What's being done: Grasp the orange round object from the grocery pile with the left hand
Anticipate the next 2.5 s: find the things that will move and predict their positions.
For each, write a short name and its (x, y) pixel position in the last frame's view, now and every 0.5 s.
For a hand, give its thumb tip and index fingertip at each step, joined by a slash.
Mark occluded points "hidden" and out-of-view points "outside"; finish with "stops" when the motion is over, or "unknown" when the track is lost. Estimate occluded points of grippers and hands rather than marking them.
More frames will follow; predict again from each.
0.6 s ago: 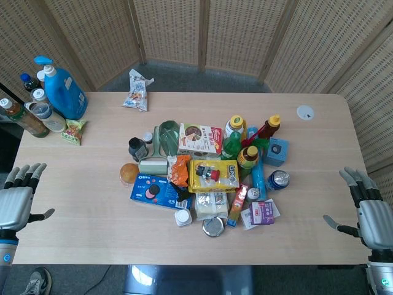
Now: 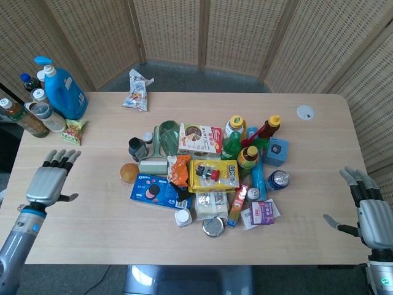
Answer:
orange snack packet: (178, 170) (178, 170) (178, 170) (178, 170) (176, 170) (166, 170)
left robot hand: (77, 195)/(80, 152) (106, 188)/(118, 150) (117, 189)/(129, 153) (128, 189)/(139, 155) (130, 189)/(139, 158) (127, 187)/(134, 165)
right robot hand: (324, 216)/(341, 171) (327, 214)/(346, 170) (330, 213)/(349, 169) (332, 213)/(353, 168) stops

